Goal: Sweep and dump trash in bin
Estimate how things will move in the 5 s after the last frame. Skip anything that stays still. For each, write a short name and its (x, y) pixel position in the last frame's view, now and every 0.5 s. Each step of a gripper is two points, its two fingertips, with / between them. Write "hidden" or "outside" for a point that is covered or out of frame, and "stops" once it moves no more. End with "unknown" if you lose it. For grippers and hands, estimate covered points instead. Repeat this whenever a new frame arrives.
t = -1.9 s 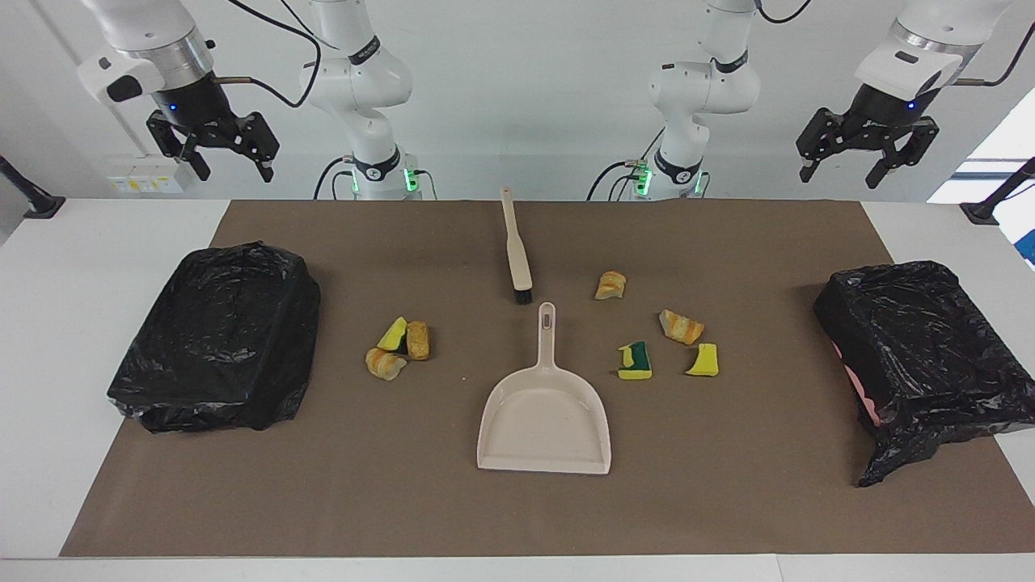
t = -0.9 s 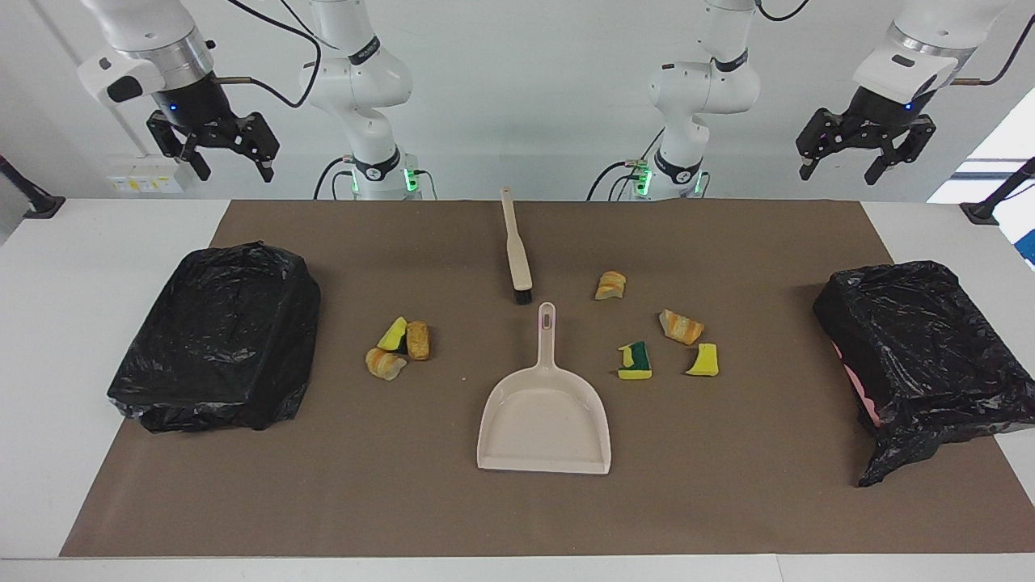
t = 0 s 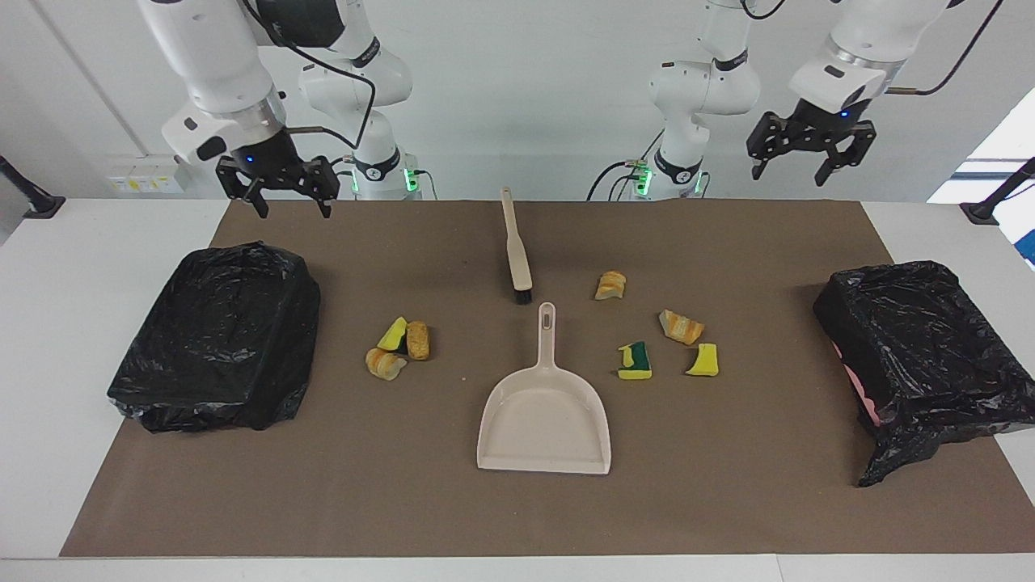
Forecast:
beige hand brush: (516, 249) (516, 249) (516, 249) (516, 249) (516, 250) (527, 246) (569, 247) (645, 276) (720, 313) (741, 321) (724, 332)
robot's left gripper: (758, 176)/(816, 181) (624, 193)/(674, 195) (549, 201)/(592, 202) (499, 224)/(538, 224) (499, 222)/(522, 221) (511, 214)/(521, 214) (548, 200)/(559, 199) (627, 233)/(639, 231) (691, 266)/(703, 263) (713, 280)/(725, 278) (699, 289)/(710, 287)
robot's right gripper: (269, 214)/(326, 214) (340, 283)/(392, 286) (379, 315)/(427, 320) (407, 330)/(453, 334) (432, 335)/(478, 339) (461, 332)/(506, 337) (486, 331)/(532, 338) (518, 339)/(563, 344) (522, 334)/(565, 339) (533, 334)/(549, 336) (528, 334)/(544, 332)

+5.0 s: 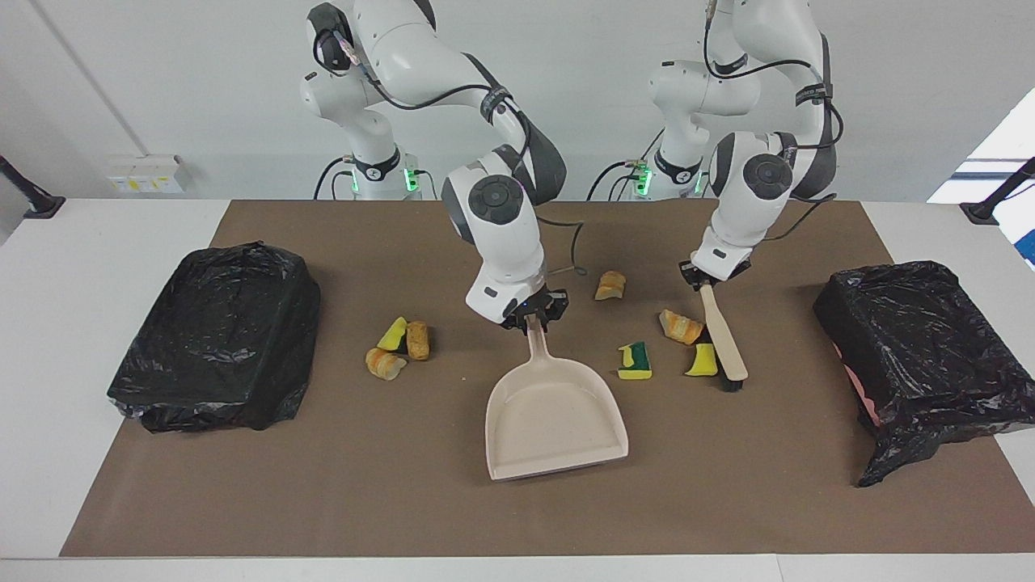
beige dustpan: (553, 409) (546, 360) (534, 336) (530, 317) (530, 315) (534, 315) (535, 315) (532, 307) (533, 294) stops
beige hand brush: (723, 333) (671, 326) (667, 326) (676, 328) (661, 323) (618, 307) (581, 281) (600, 261) (624, 254) (636, 262) (616, 267)
long croissant piece: (681, 327) (638, 320) (631, 318) (631, 318) (624, 317) (576, 308) (536, 295) (525, 286) (525, 277) stops
green and yellow sponge piece: (634, 360) (625, 359) (615, 357) (615, 357) (611, 356) (569, 345) (527, 331) (522, 322) (531, 311) stops
yellow sponge piece: (703, 360) (651, 351) (642, 351) (642, 351) (638, 350) (593, 337) (553, 316) (550, 305) (553, 293) stops
robot's left gripper: (697, 289)/(708, 287) (654, 280)/(666, 280) (655, 282)/(667, 282) (665, 283)/(677, 283) (643, 277)/(655, 277) (614, 266)/(625, 267) (571, 239)/(582, 241) (586, 215)/(597, 213) (595, 211)/(605, 207) (609, 229)/(618, 224) (600, 231)/(611, 229)
robot's right gripper: (527, 333)/(543, 330) (482, 300)/(495, 291) (454, 297)/(462, 284) (450, 295)/(456, 281) (460, 289)/(466, 276) (467, 284)/(474, 273) (467, 284)/(473, 272) (460, 287)/(466, 275) (463, 281)/(466, 268) stops

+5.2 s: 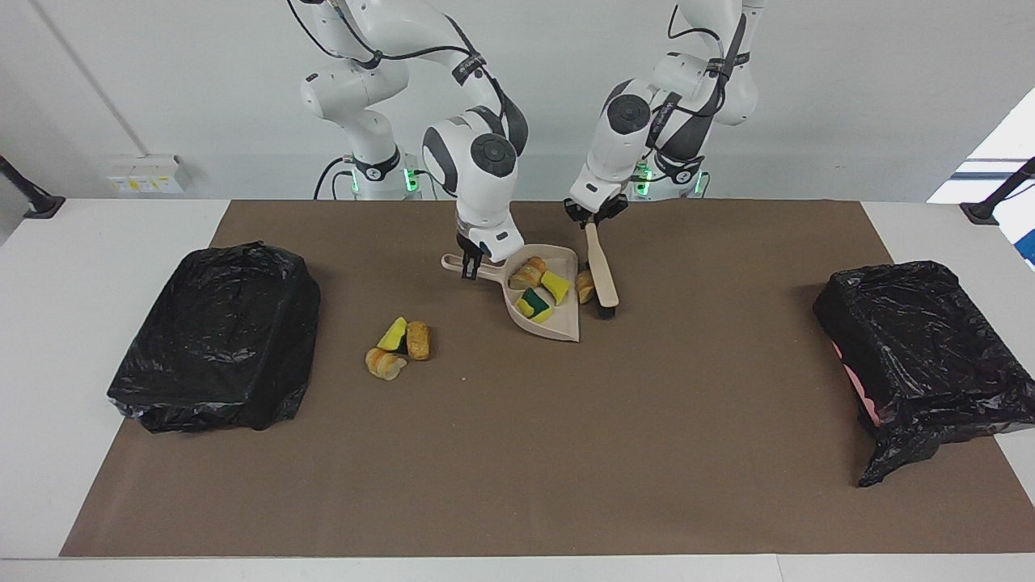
beige dustpan: (534, 288) (529, 291) (517, 296) (464, 295) (324, 289) (190, 284) (148, 297) (138, 292) (133, 300) (130, 289) (128, 268)
beige hand brush: (600, 267) (591, 258) (597, 252) (589, 240) (562, 227) (555, 228) stops
small bread piece: (587, 286) (568, 287) (552, 291) (503, 289) (371, 282) (241, 279) (201, 291) (219, 276) (235, 275) stops
long croissant piece: (527, 272) (522, 275) (511, 279) (460, 274) (326, 268) (195, 264) (150, 279) (150, 272) (170, 278) (194, 280) (220, 284)
green and yellow sponge piece: (535, 304) (526, 308) (510, 312) (449, 312) (304, 306) (166, 300) (133, 315) (145, 307) (156, 316) (160, 309) (173, 291)
yellow sponge piece: (555, 286) (547, 290) (533, 296) (480, 295) (341, 289) (208, 285) (171, 298) (177, 288) (197, 299) (210, 308) (205, 312)
robot's left gripper: (582, 227)/(593, 226) (561, 217)/(572, 217) (584, 210)/(595, 209) (574, 198)/(585, 197) (547, 190)/(557, 189) (541, 195)/(551, 194) (534, 199)/(555, 197) (546, 220)/(585, 218) (606, 230)/(652, 230) (688, 200)/(743, 206) (760, 179)/(820, 185)
robot's right gripper: (469, 279)/(471, 267) (468, 279)/(470, 267) (452, 283)/(456, 270) (386, 269)/(394, 256) (231, 260)/(242, 247) (95, 253)/(108, 240) (35, 276)/(46, 262) (16, 291)/(17, 276) (20, 302)/(19, 287) (15, 273)/(20, 256) (16, 233)/(20, 215)

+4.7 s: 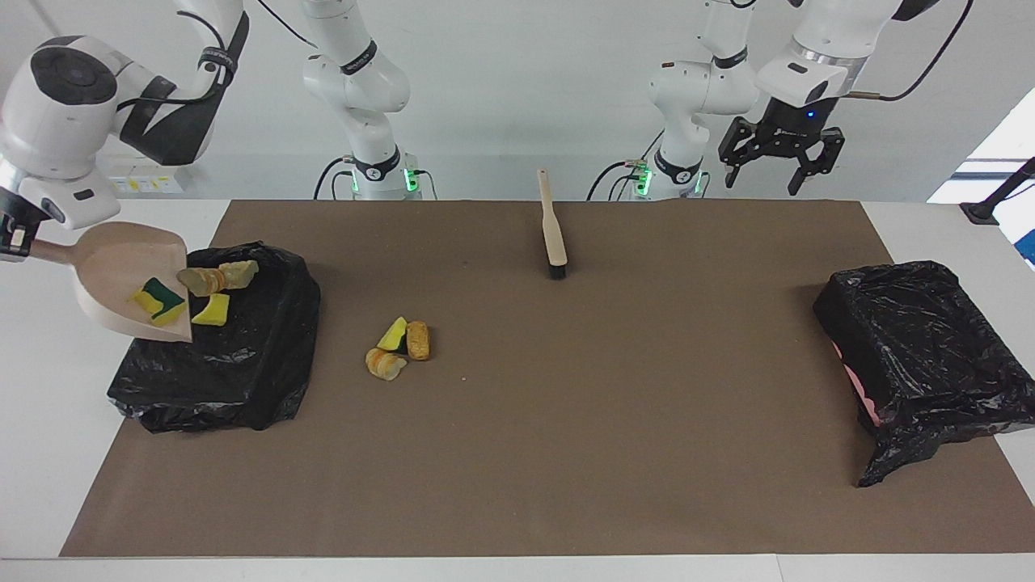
beige dustpan: (128, 280) (131, 260) (172, 255) (230, 260) (347, 301) (451, 354) (530, 395) (562, 409) (569, 414) stops
long croissant piece: (202, 280) (233, 288) (234, 295) (233, 298) (228, 289) stops
green and yellow sponge piece: (158, 301) (183, 286) (193, 305) (201, 320) stops
robot's left gripper: (733, 184)/(791, 190) (782, 177)/(844, 185) (787, 181)/(849, 189) (789, 180)/(852, 188) (787, 177)/(850, 186) (787, 175)/(849, 184) (783, 180)/(844, 188) (777, 186)/(838, 194) (775, 197)/(836, 205) (750, 222)/(812, 233) (658, 301)/(713, 307)
robot's right gripper: (8, 256)/(12, 238) (8, 228)/(13, 211) (16, 215)/(24, 199) (132, 196)/(148, 184) (288, 218)/(306, 212) (427, 261)/(445, 259) (519, 315)/(536, 315) (554, 341)/(570, 341) (557, 338)/(583, 337) (520, 282)/(569, 278) (506, 210)/(551, 203)

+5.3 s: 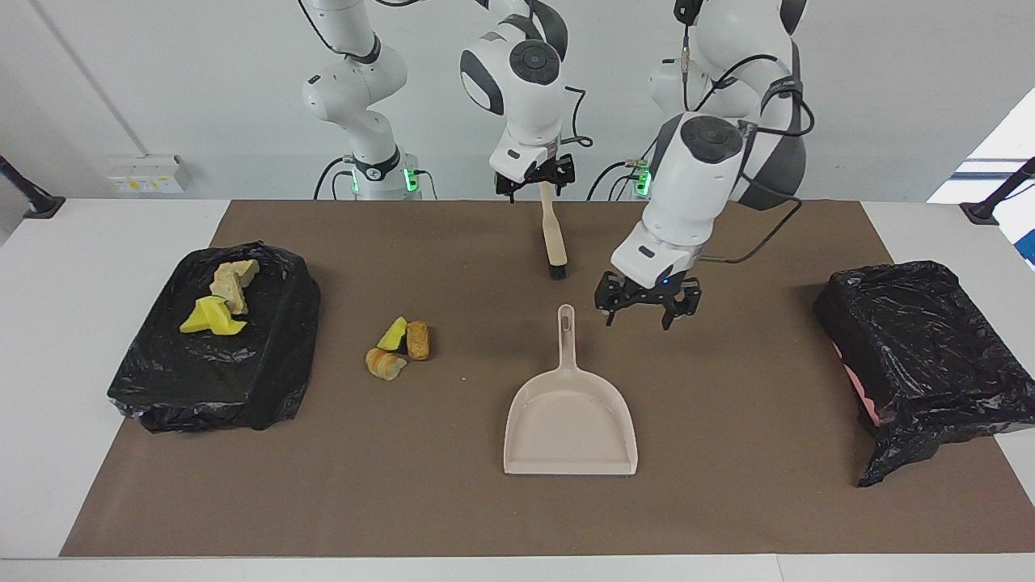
beige dustpan: (569, 414) (569, 414) (569, 414) (571, 413) (575, 406) (579, 387) (567, 364) (541, 344) (539, 335) stops
beige hand brush: (551, 228) (551, 228) (551, 228) (551, 228) (552, 230) (531, 233) (461, 239) (351, 290) (357, 319) (420, 314) (498, 297)
yellow and green sponge wedge: (393, 335) (393, 335) (393, 335) (393, 335) (393, 335) (393, 335) (393, 335) (393, 335) (398, 330) (440, 321) (517, 308)
brown bread roll: (417, 339) (417, 339) (417, 339) (417, 339) (417, 339) (417, 339) (417, 339) (417, 339) (421, 338) (462, 328) (540, 310)
round croissant piece: (385, 364) (385, 364) (385, 364) (385, 364) (385, 364) (385, 364) (385, 364) (385, 364) (397, 363) (453, 359) (547, 353)
robot's left gripper: (612, 321)/(664, 325) (555, 335)/(602, 339) (556, 348)/(592, 350) (561, 347)/(576, 348) (583, 340)/(598, 344) (619, 328)/(632, 336) (616, 316)/(626, 327) (591, 301)/(598, 312) (590, 294)/(598, 305) stops
robot's right gripper: (513, 199)/(555, 193) (516, 186)/(555, 182) (525, 193)/(560, 188) (527, 194)/(560, 190) (542, 195)/(552, 194) (533, 196)/(544, 195) (459, 192)/(470, 193) (343, 242)/(356, 243) (344, 275)/(356, 275) (406, 265)/(417, 263) (492, 250)/(503, 249)

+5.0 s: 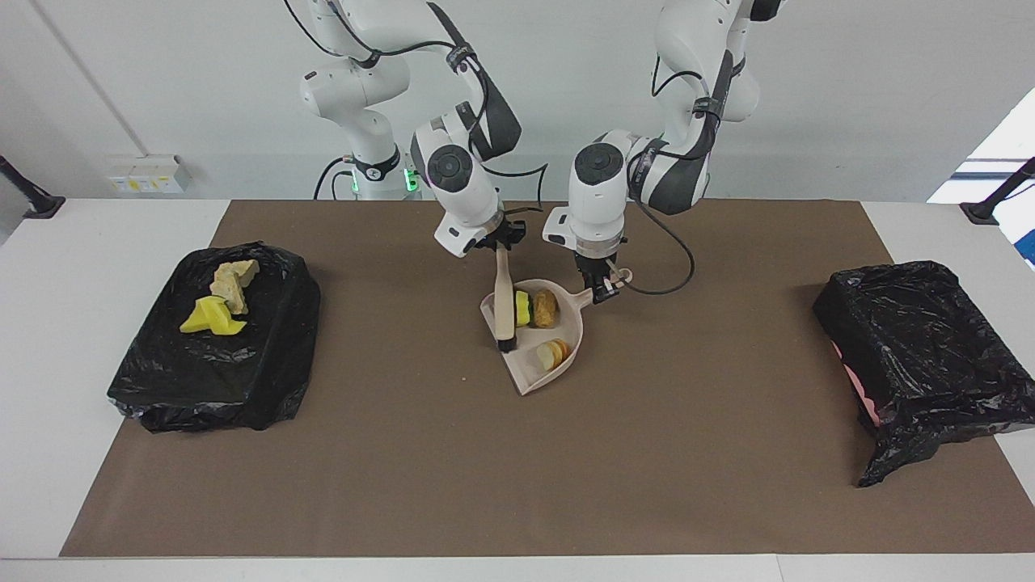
beige dustpan: (539, 330) (546, 328) (580, 330) (692, 315) (830, 306) (923, 299) (970, 294) (987, 285) (975, 286) (875, 324) (763, 360)
beige hand brush: (503, 296) (484, 273) (463, 238) (508, 230) (527, 231) stops
yellow and green sponge wedge: (522, 307) (518, 307) (554, 307) (658, 294) (785, 287) (874, 282) (904, 279) (888, 285) (872, 294) hidden (872, 294)
brown bread roll: (545, 309) (551, 312) (587, 314) (694, 298) (823, 285) (915, 278) (941, 279) (922, 290) (906, 304) hidden (906, 304)
round croissant piece: (553, 352) (555, 349) (588, 351) (703, 337) (846, 326) (941, 320) (955, 323) (916, 327) (883, 328) hidden (883, 328)
robot's left gripper: (590, 291)/(597, 302) (596, 295)/(602, 306) (637, 299)/(643, 311) (758, 278)/(767, 290) (878, 259)/(893, 270) (995, 245)/(1013, 255) outside outside outside (942, 269)/(958, 281) (766, 301)/(782, 310)
robot's right gripper: (496, 249)/(507, 248) (482, 219)/(494, 217) (458, 184)/(470, 183) (510, 183)/(521, 182) (519, 191)/(529, 190) (523, 197)/(534, 197) (521, 198)/(535, 197) (506, 214)/(546, 214) (454, 243)/(498, 248) (364, 243)/(414, 247) (291, 219)/(345, 223)

